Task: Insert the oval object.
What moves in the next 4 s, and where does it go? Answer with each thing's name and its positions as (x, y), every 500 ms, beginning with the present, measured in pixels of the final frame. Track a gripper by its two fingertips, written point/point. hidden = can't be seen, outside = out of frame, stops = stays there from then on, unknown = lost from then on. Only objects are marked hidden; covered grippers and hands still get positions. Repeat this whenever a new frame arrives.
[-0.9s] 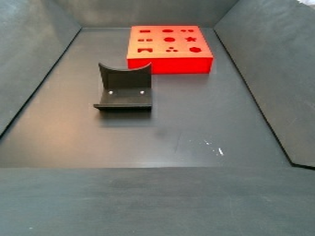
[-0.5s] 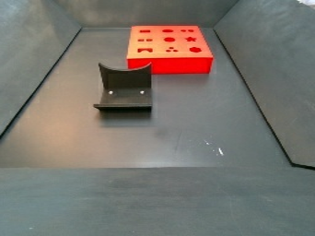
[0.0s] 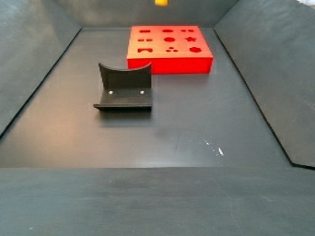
yellow oval peg: (161, 1) (162, 6) (164, 9) (165, 12) (167, 14) (168, 15) (168, 17) (168, 23) (169, 27)
robot gripper: outside outside outside outside (161, 6)/(175, 6) (162, 8)/(176, 7) (162, 11)/(175, 11) (161, 19)/(174, 19) (163, 24)/(176, 24)

